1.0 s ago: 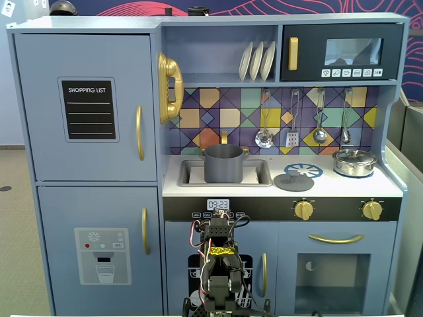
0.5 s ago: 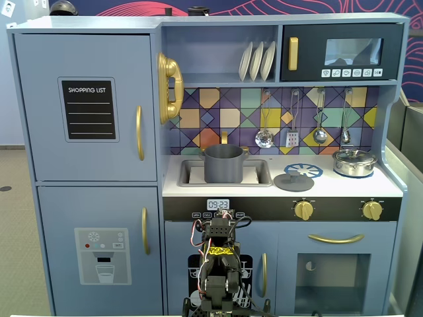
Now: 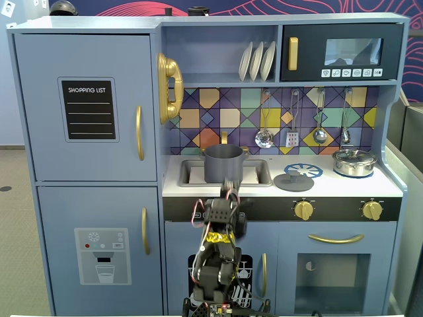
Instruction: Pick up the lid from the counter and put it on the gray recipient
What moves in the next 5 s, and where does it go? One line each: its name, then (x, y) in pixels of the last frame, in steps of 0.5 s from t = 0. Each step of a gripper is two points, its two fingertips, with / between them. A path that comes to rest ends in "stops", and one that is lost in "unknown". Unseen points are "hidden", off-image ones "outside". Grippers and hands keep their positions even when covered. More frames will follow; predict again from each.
gray lid: (294, 182) (294, 182) (294, 182) (294, 182) (294, 182) (294, 182) (283, 153) (261, 146) (237, 146) (223, 147) (224, 148)
black robot gripper: (231, 215)/(245, 217) (256, 180)/(272, 182) (278, 175)/(295, 178) (287, 175)/(302, 178) (290, 174)/(303, 178) (290, 174)/(299, 177) (279, 147)/(286, 148) (257, 140)/(264, 141) (233, 141)/(240, 141) (219, 142)/(226, 142) (220, 143)/(227, 143)

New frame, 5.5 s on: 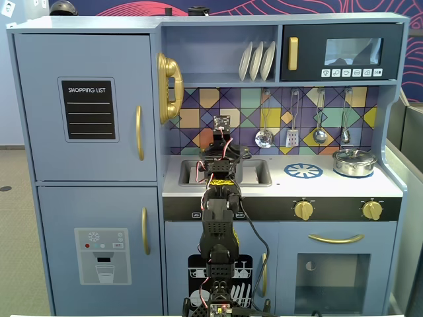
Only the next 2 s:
black robot gripper: (221, 144)/(228, 144) (220, 145)/(231, 145) (219, 157)/(232, 158) (221, 206)/(230, 206) (221, 231)/(226, 231)

